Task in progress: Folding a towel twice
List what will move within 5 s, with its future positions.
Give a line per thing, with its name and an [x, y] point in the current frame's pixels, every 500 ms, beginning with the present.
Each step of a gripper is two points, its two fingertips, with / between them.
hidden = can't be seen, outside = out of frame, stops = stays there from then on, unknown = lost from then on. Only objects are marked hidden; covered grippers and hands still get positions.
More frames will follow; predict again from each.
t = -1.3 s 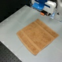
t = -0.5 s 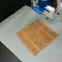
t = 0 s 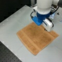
gripper: [40, 24]/[45, 30] [39, 33]/[43, 41] [39, 42]/[43, 51] [37, 43]/[41, 52] [35, 46]/[39, 54] [35, 47]/[38, 56] [34, 48]/[36, 57] [34, 49]/[37, 57] [34, 49]/[37, 58] [34, 50]/[36, 57] [34, 53]/[35, 55]

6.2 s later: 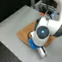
brown towel: [38, 35] [39, 34] [40, 32] [40, 32] [41, 31] [41, 31] [42, 31] [42, 31] [43, 31] [43, 30] [44, 30]
gripper: [37, 47]/[38, 47] [41, 43]/[41, 44] [45, 37]/[45, 38] [47, 36]/[47, 36] [50, 35]/[51, 35] [52, 33]/[52, 34] [54, 33]/[54, 33] [55, 34]/[56, 34] [56, 33]/[56, 33] [57, 30]/[58, 31] [58, 33]/[58, 34]

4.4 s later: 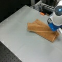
gripper: [57, 31]/[57, 31] [57, 32]/[58, 33] [55, 35]/[58, 39] [54, 34]/[58, 40] [56, 26]/[60, 33] [53, 28]/[57, 35] [51, 33]/[55, 41] [51, 34]/[54, 42] [51, 36]/[54, 44] [51, 38]/[55, 45] [52, 38]/[55, 45]

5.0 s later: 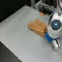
brown towel: [44, 30] [44, 30] [44, 30] [44, 30] [44, 30] [44, 30] [44, 29] [42, 27] [41, 26] [40, 25] [39, 25]
gripper: [52, 38]/[55, 45] [51, 38]/[55, 45] [50, 38]/[54, 45] [51, 39]/[53, 44] [52, 41]/[52, 42] [52, 40]/[52, 41] [53, 36]/[53, 36] [49, 30]/[49, 30] [42, 22]/[42, 23] [39, 21]/[39, 21] [33, 19]/[33, 19]

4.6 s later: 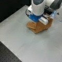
brown towel: [40, 25] [38, 25] [37, 25] [35, 25] [34, 25] [34, 25] [34, 25] [34, 26] stops
gripper: [38, 20]/[38, 21] [31, 19]/[32, 19] [30, 21]/[30, 21] [29, 23]/[29, 23] [27, 23]/[27, 23] [26, 24]/[26, 24] [25, 25]/[27, 25] [23, 24]/[30, 25] [24, 22]/[30, 23] [24, 19]/[31, 21] [26, 18]/[33, 20]

